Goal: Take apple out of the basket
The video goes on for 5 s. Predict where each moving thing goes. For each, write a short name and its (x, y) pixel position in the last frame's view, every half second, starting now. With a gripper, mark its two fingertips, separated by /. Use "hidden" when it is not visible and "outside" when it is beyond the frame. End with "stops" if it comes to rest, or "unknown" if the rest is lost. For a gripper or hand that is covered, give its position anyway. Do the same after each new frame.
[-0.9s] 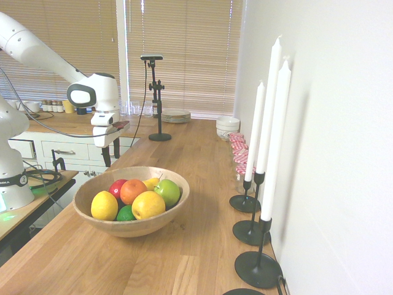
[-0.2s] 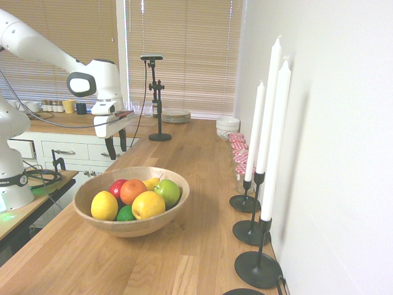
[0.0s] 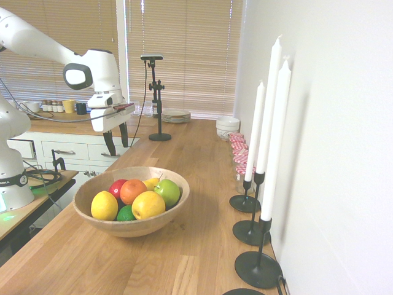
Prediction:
red apple: (120, 190) (120, 190) (120, 190) (120, 190) (120, 190) (120, 191) (121, 192) (123, 186) (132, 157) (141, 127) (155, 122)
yellow lemon: (104, 206) (104, 206) (104, 206) (104, 206) (104, 207) (105, 208) (109, 208) (113, 208) (111, 208) stops
robot gripper: (114, 155)/(126, 147) (103, 168)/(120, 157) (93, 183)/(115, 169) (100, 192)/(120, 177) (115, 196)/(132, 182) (119, 205)/(134, 188) (115, 208)/(132, 191) (114, 204)/(132, 187) (128, 174)/(141, 158) (141, 144)/(150, 128) (156, 135)/(160, 123)

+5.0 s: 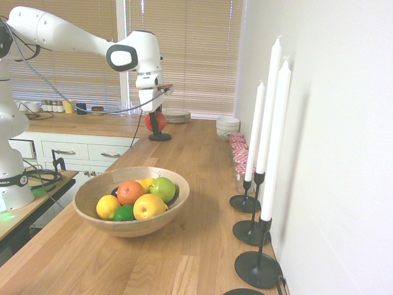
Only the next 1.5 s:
red apple: (155, 122) (152, 151) (154, 161) (155, 167)
robot gripper: (156, 135)/(160, 123) (152, 164)/(156, 151) (152, 174)/(158, 160) (153, 180)/(158, 165)

